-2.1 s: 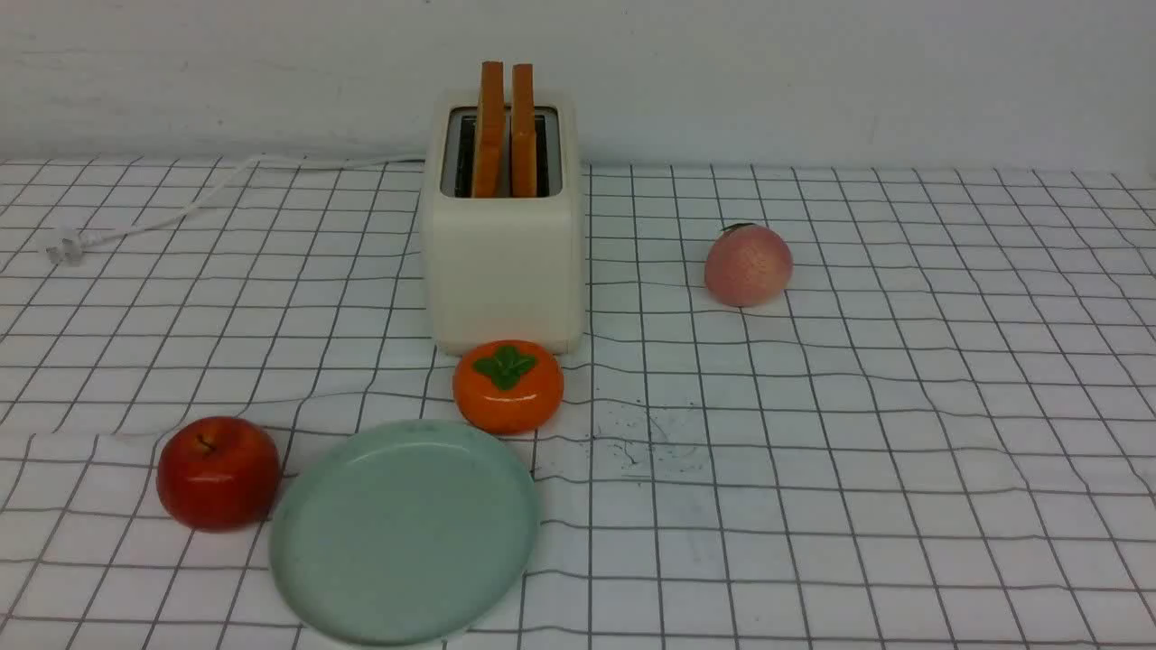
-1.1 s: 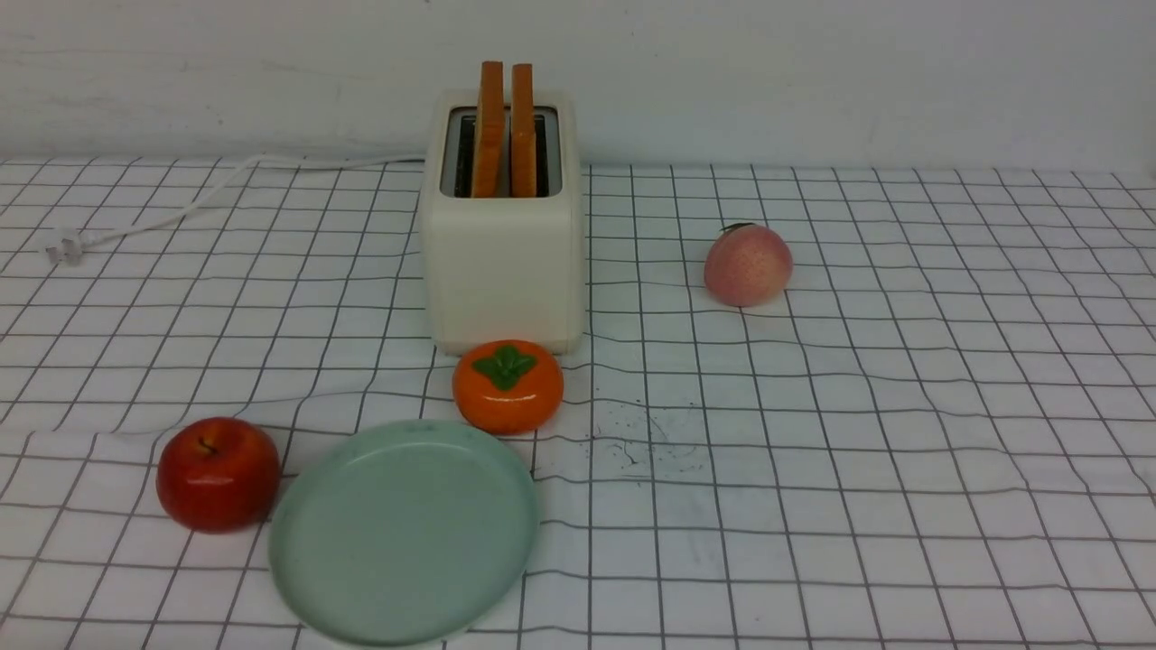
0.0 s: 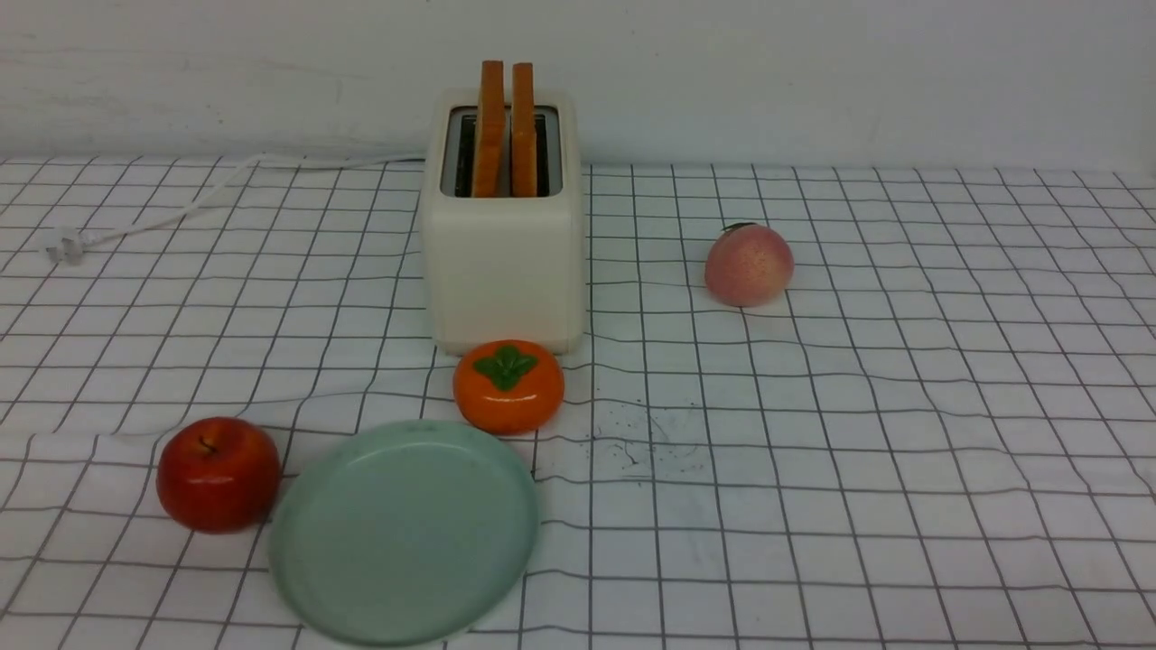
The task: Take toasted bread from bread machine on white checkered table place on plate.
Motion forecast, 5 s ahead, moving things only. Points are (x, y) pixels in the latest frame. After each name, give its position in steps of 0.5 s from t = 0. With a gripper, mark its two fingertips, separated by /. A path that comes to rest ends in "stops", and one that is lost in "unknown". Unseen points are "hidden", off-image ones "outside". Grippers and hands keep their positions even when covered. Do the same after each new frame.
toasted bread slice: (489, 137) (489, 137) (489, 137) (489, 137) (489, 137) (487, 136) (486, 135) (485, 135) (485, 135) (479, 115) (461, 65)
robot's left gripper: outside (183, 206)/(183, 206) (401, 111)/(407, 112) (450, 145)/(501, 158) (453, 160)/(502, 174) (447, 153)/(496, 166) (467, 129)/(513, 142) (466, 116)/(508, 130) (469, 119)/(511, 128) (490, 108)/(499, 109) (475, 31)/(485, 32)

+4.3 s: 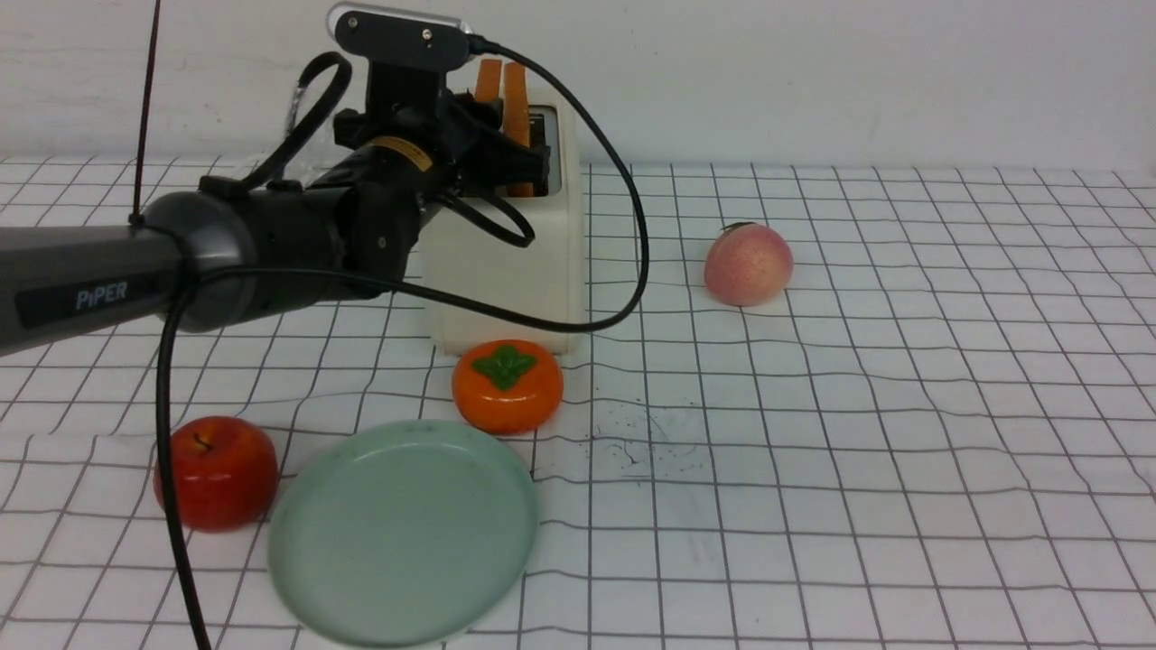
toasted bread slice: (486, 135) (468, 85) (450, 35) (401, 206) (350, 473) (409, 518) (403, 520) (390, 531) stops
robot's left gripper: (483, 107)/(506, 111) (488, 97)/(497, 98) outside (426, 29)/(438, 30) (292, 362)/(303, 361) (392, 416)/(401, 414) (372, 425)/(410, 417) (266, 309)/(350, 319) (138, 207)/(138, 207) outside outside
robot's right gripper: outside outside outside outside outside outside outside outside (1043, 400)/(1048, 398) (599, 236)/(608, 232) (443, 160)/(516, 128)

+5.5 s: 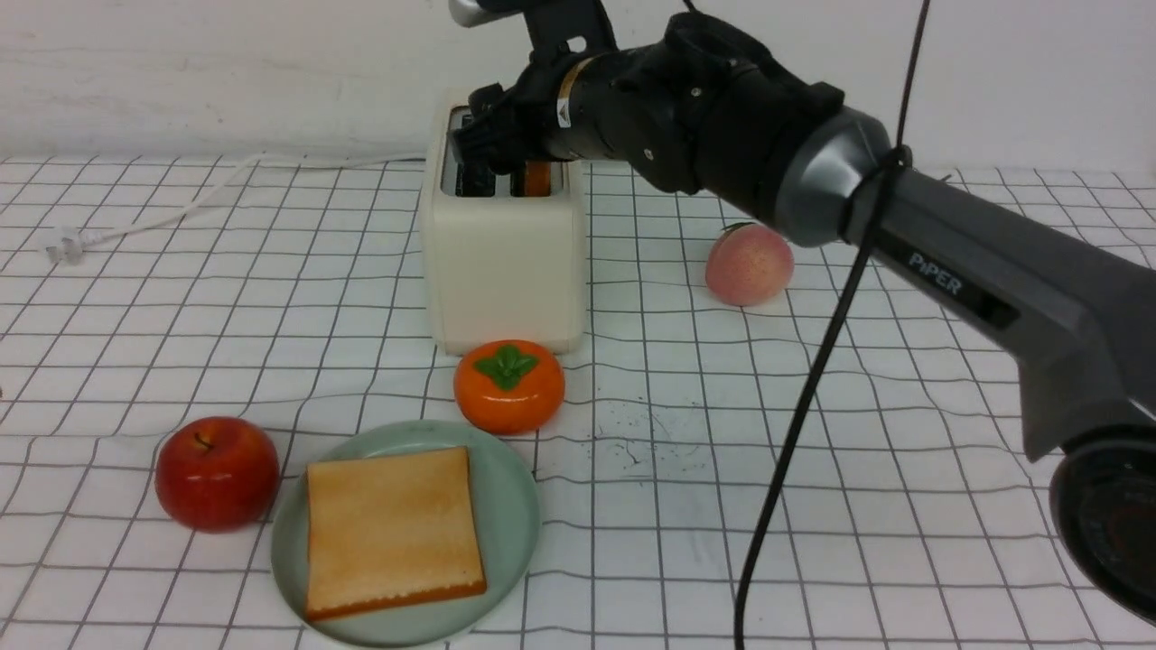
toasted bread slice: (535, 139) (522, 137) (520, 137) (519, 136) (507, 46) (495, 364) (468, 477) (436, 511) (405, 545) stops
robot's left gripper: outside outside outside outside (6, 406)/(6, 406) (82, 602)/(82, 602) outside outside outside outside (25, 627)/(25, 627)
robot's right gripper: (485, 124)/(549, 103) (491, 92)/(560, 83) (497, 140)/(556, 129) (513, 135)/(530, 132) outside (566, 281)/(584, 272) (365, 422)/(379, 423) (423, 462)/(472, 465) (711, 325)/(749, 318) outside outside

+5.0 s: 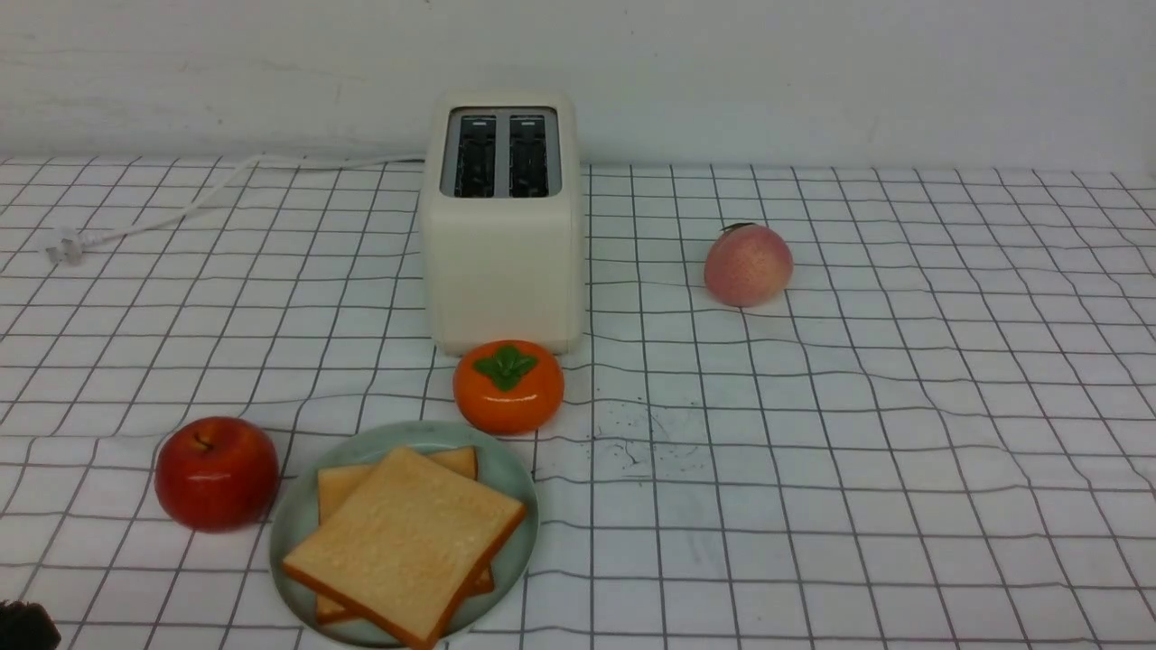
robot's left gripper: (25, 627)/(25, 627) (35, 639)/(36, 639) (39, 644)/(39, 644) (41, 648)/(43, 648) (40, 647)/(44, 648) (36, 642)/(41, 643) outside stops

